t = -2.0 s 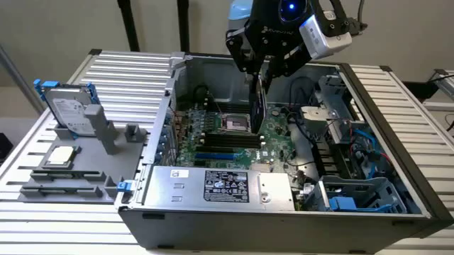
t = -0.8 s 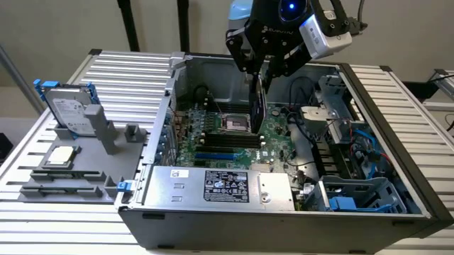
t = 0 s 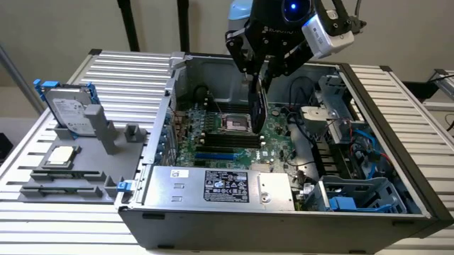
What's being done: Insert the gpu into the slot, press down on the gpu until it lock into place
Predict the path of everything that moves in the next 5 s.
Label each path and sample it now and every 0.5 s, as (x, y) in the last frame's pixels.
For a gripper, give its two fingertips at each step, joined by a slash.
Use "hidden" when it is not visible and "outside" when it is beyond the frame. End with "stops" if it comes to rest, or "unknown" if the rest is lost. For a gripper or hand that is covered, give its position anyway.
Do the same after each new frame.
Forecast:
graphics card with black cooler: (258, 101) (257, 101) (256, 101) (255, 101) (254, 100) (252, 100) (251, 99) (250, 99) stops
gripper: (261, 89)/(252, 89) (261, 89)/(251, 89) (260, 90)/(251, 90) (259, 90)/(250, 91) (258, 91)/(250, 92) (258, 91)/(250, 93) (257, 92)/(249, 95) stops

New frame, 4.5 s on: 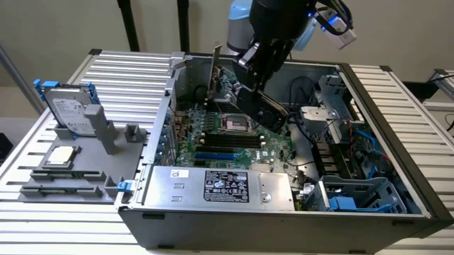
graphics card with black cooler: (248, 98) (247, 99) (246, 100) (244, 101) (243, 103) (241, 105) (241, 106) (240, 106) (238, 106) (235, 108) (231, 110)
gripper: (254, 93)/(249, 97) (253, 93)/(248, 97) (252, 94)/(248, 98) (251, 95)/(247, 100) (250, 97)/(247, 102) (249, 98)/(247, 104) (248, 100)/(247, 106) (248, 100)/(247, 106) (247, 99)/(247, 105) (244, 101)/(244, 107) (237, 102)/(237, 109)

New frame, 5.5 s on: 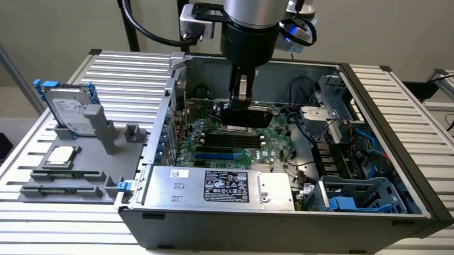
graphics card with black cooler: (228, 113) (226, 117) (225, 122) (223, 126) (222, 131) (219, 133) (217, 136) (216, 137) stops
gripper: (234, 105)/(234, 112) (234, 111)/(234, 117) (233, 115)/(233, 122) (232, 119)/(232, 126) (230, 123)/(229, 129) (226, 126)/(226, 132) (223, 129)/(223, 135) (222, 131)/(221, 138) stops

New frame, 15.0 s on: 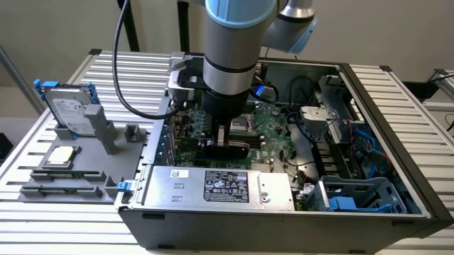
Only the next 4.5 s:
gripper: (217, 141)/(217, 148) (217, 142)/(217, 148) (217, 141)/(217, 149) (217, 135)/(217, 145) (217, 130)/(217, 139) (217, 134)/(217, 135) stops

